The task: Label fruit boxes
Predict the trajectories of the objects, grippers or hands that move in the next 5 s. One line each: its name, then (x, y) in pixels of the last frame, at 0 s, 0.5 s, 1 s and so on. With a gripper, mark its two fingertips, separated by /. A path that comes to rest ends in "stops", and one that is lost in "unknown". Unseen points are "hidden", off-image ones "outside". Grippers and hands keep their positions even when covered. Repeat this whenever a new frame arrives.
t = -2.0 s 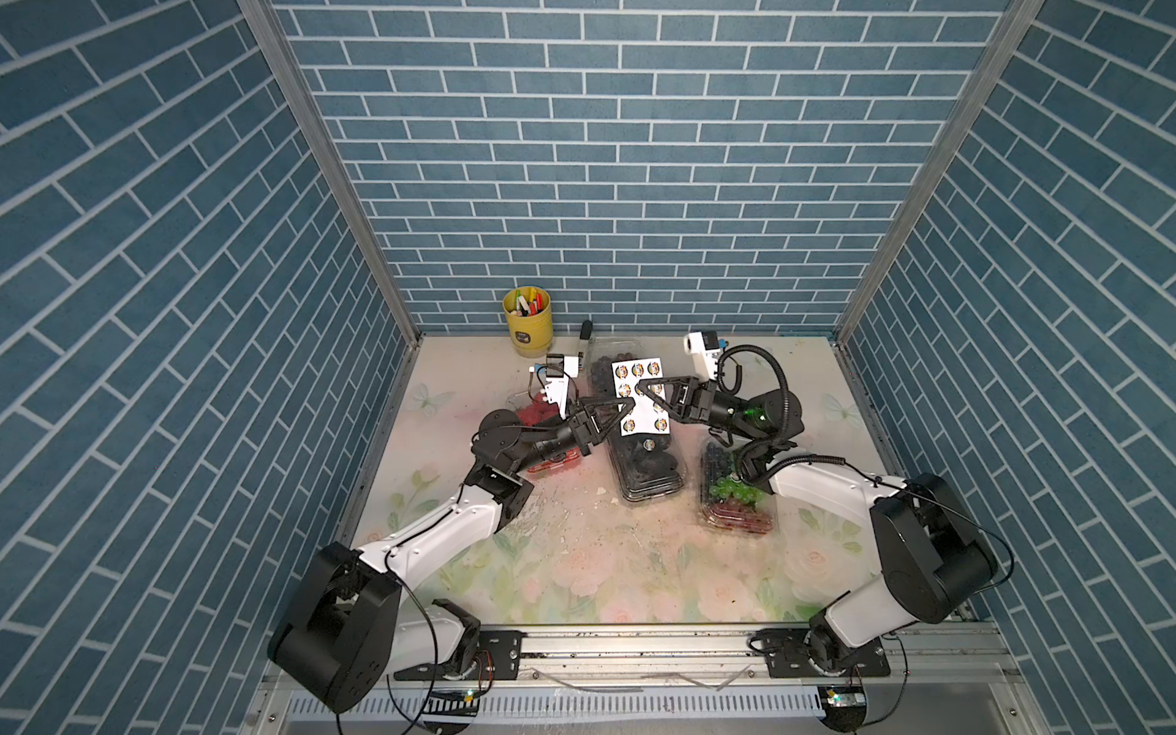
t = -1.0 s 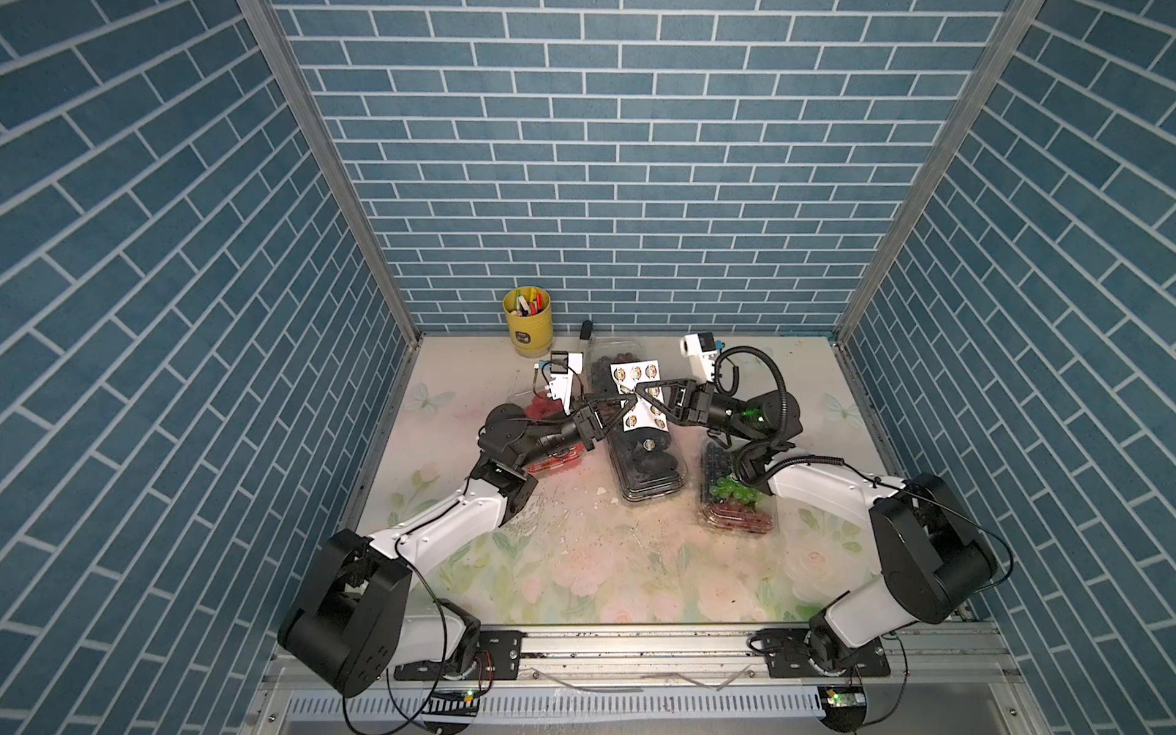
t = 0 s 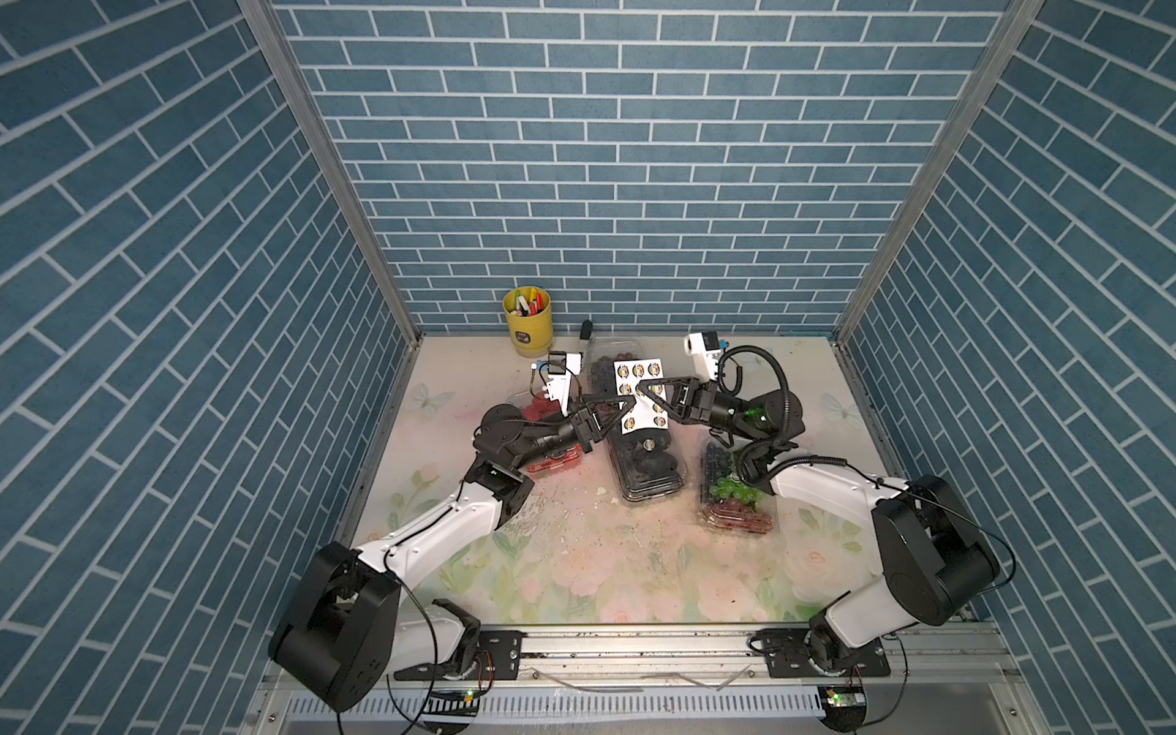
white sticker sheet: (641, 395) (640, 397) (638, 398) (637, 399) (636, 400) (630, 394) (632, 407) (639, 426) (644, 437) stops
left gripper: (636, 397)/(636, 401) (634, 398)/(634, 402) (633, 400)/(633, 404) (632, 401)/(632, 404) (631, 401)/(631, 404) (624, 396)/(624, 400) (625, 409)/(625, 412) (631, 426)/(631, 429) (635, 437)/(635, 441) stops
right gripper: (638, 382)/(638, 386) (636, 384)/(636, 387) (635, 385)/(635, 389) (633, 386)/(633, 390) (631, 387)/(631, 391) (649, 389)/(649, 392) (666, 404)/(660, 414) (664, 418)/(654, 432) (656, 425)/(643, 440) (651, 425)/(638, 437) (656, 422)/(648, 431)

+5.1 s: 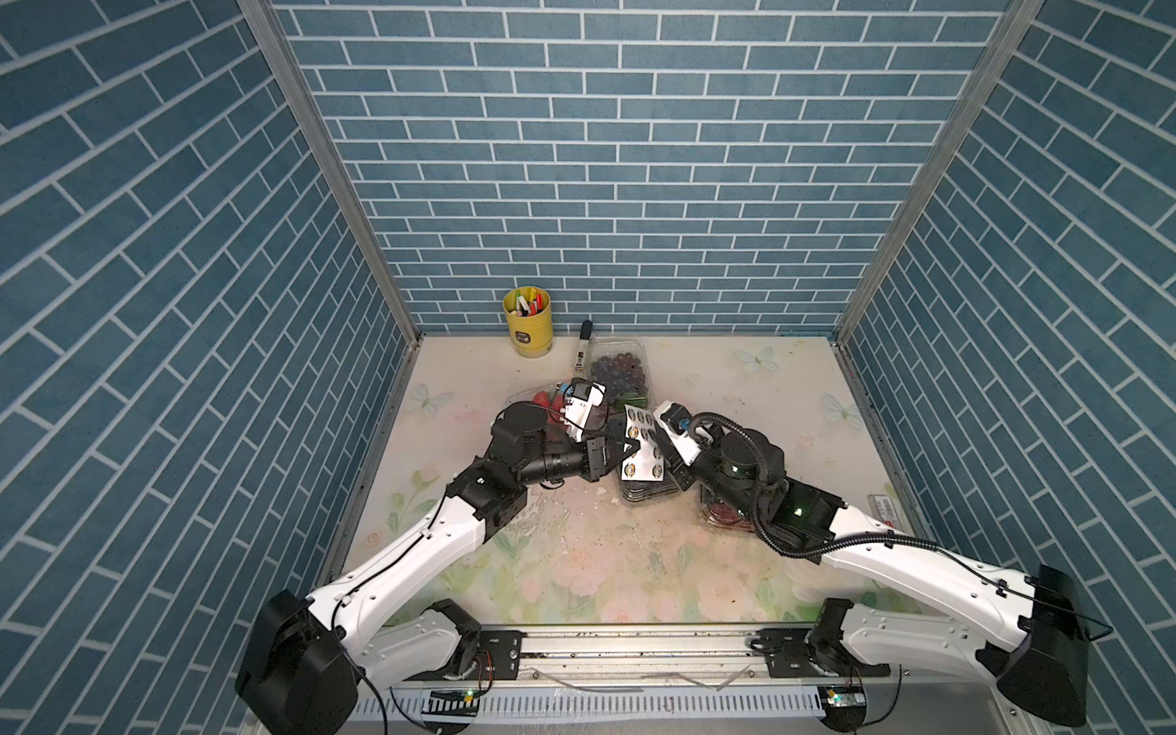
white sticker sheet: (645, 445) (647, 439) (651, 433) (658, 423) (658, 419) (658, 419) (657, 415) stops
left gripper: (639, 443)/(639, 447) (643, 440)/(643, 443) (646, 435)/(646, 439) (652, 426)/(652, 430) (651, 421)/(651, 425) (650, 419)/(650, 423) stops
right gripper: (658, 421)/(650, 430) (677, 403)/(663, 414) (685, 390)/(670, 402) (661, 393)/(661, 399) (660, 398)/(660, 402) (658, 399)/(658, 402) (657, 397)/(657, 401) stops

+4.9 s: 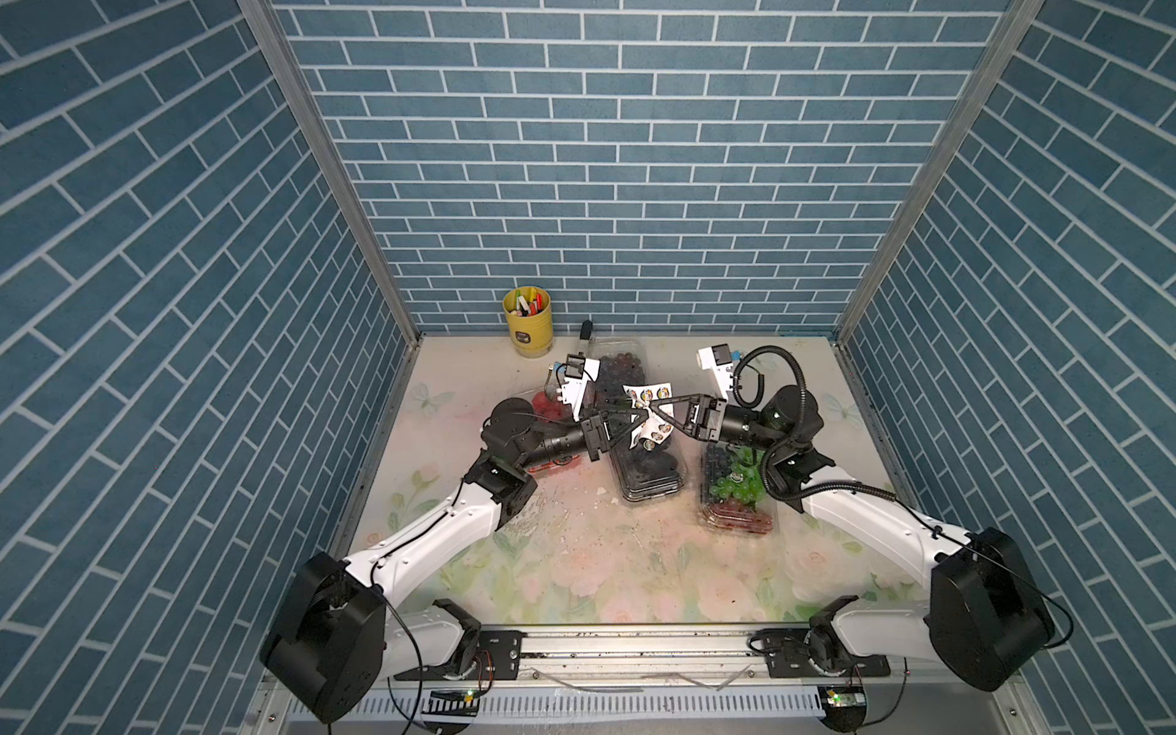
white sticker sheet: (649, 415) (650, 415) (650, 415) (650, 415) (643, 411) (634, 425) (631, 434) (631, 440) stops
left gripper: (647, 412)/(647, 415) (647, 412)/(647, 415) (647, 412)/(647, 415) (646, 411)/(646, 415) (637, 407)/(637, 411) (627, 422)/(627, 425) (625, 430)/(625, 433) (625, 434)/(625, 438) stops
right gripper: (649, 402)/(649, 406) (649, 402)/(649, 406) (649, 402)/(649, 406) (649, 403)/(649, 407) (659, 410)/(656, 415) (672, 410)/(658, 423) (653, 416)/(640, 430) (636, 420)/(626, 432) stops

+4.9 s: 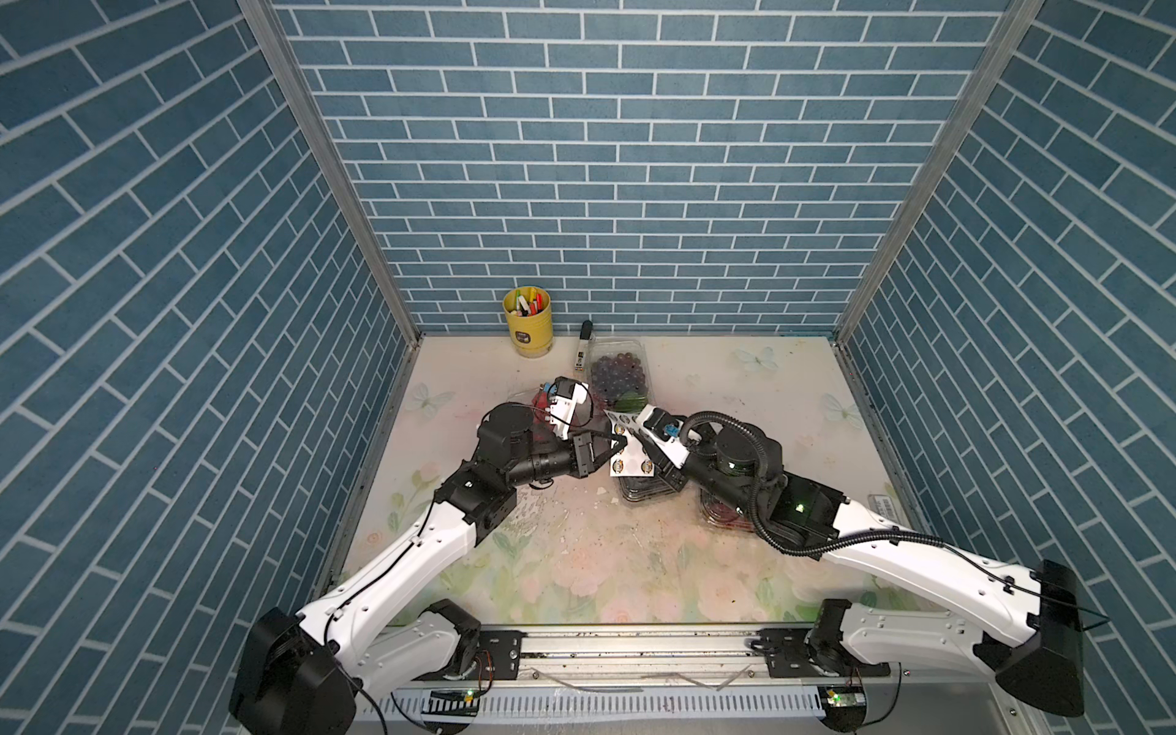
white sticker sheet: (632, 445) (632, 445) (633, 445) (633, 445) (637, 441) (645, 430) (652, 418) stops
left gripper: (627, 439)/(627, 443) (628, 439)/(628, 443) (629, 440)/(629, 444) (631, 442)/(631, 446) (635, 439)/(635, 443) (641, 430)/(641, 434) (648, 419)/(648, 423) (652, 415)/(652, 419) (652, 414)/(652, 418) (651, 406)/(651, 411) (646, 398)/(646, 403)
right gripper: (639, 421)/(630, 430) (634, 425)/(626, 437) (652, 415)/(639, 429) (684, 397)/(664, 412) (694, 388)/(674, 402) (669, 393)/(664, 400) (658, 399)/(658, 402) stops

